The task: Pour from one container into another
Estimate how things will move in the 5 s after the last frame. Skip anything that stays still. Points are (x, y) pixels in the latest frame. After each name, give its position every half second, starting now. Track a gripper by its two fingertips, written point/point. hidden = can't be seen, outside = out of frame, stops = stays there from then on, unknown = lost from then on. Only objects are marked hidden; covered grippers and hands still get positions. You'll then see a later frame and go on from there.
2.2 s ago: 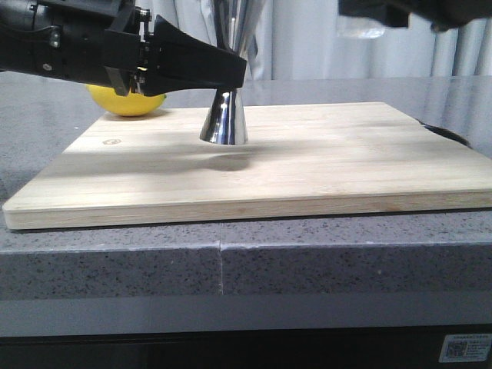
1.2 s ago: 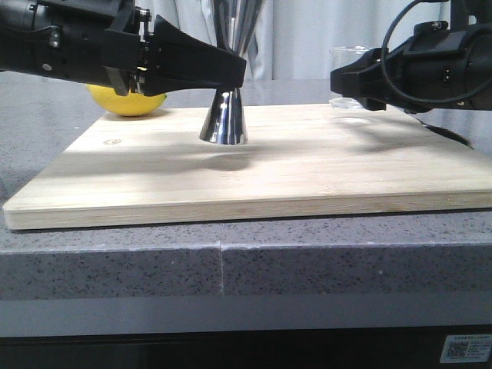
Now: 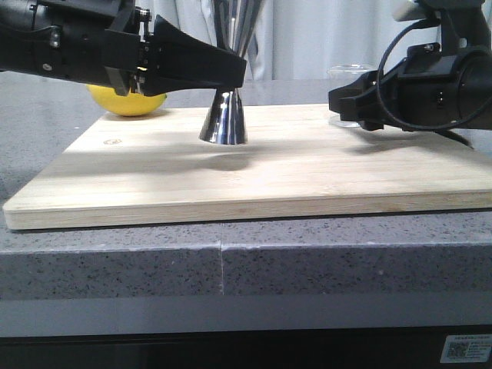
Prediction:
robot's right gripper: (332, 96)/(358, 89) (333, 96)/(358, 90) (333, 96)/(358, 90) (330, 98)/(356, 92) (331, 98)/(356, 92) (331, 97)/(359, 91) (332, 103)/(364, 97) (335, 97)/(368, 90) (339, 83)/(373, 79) (346, 74)/(382, 70) (371, 25)/(410, 23)

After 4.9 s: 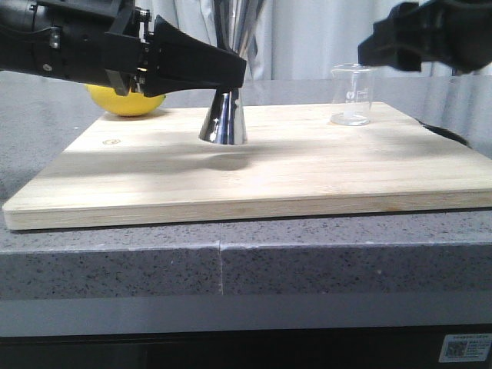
steel double-cone jigger: (231, 71) (230, 68) (212, 58) (195, 55) (195, 57) (195, 59) (195, 58) (197, 56) (198, 57) (203, 60) (207, 62)
robot's left gripper: (242, 73)/(245, 74) (242, 69)/(245, 70) (223, 59)/(227, 61) (207, 57)/(211, 60) (205, 62)/(209, 66) (204, 64)/(208, 68) (206, 61)/(209, 65) (207, 58)/(210, 61) (210, 82)/(214, 85) (216, 60)/(220, 62) (217, 67)/(220, 69)
robot's right gripper: (365, 48)/(402, 45) outside outside stops

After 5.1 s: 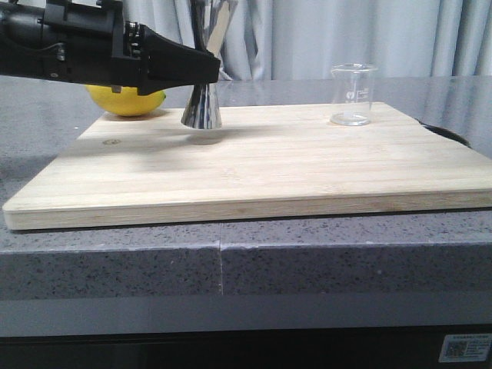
steel double-cone jigger: (208, 63) (208, 79) (208, 79) (208, 79) (207, 79) (203, 81) (199, 82) stops
robot's left gripper: (217, 69)/(220, 71) (218, 85)/(221, 88) (218, 85)/(221, 88) (218, 85)/(221, 88) (218, 85)/(222, 88) (218, 86)/(222, 89) (217, 87)/(223, 91) (216, 89)/(224, 93) (210, 91)/(221, 94) (174, 83)/(182, 83) (163, 45)/(170, 44)

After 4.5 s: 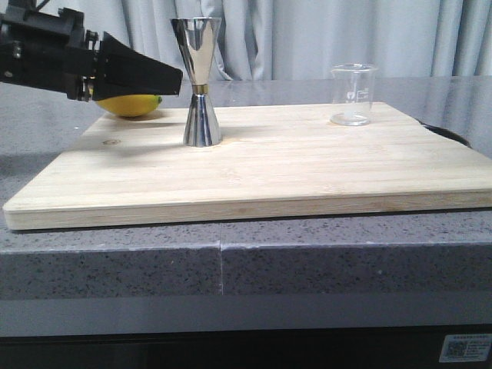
robot's left gripper: (174, 83)/(182, 83) (163, 45)/(170, 44) outside outside outside stops

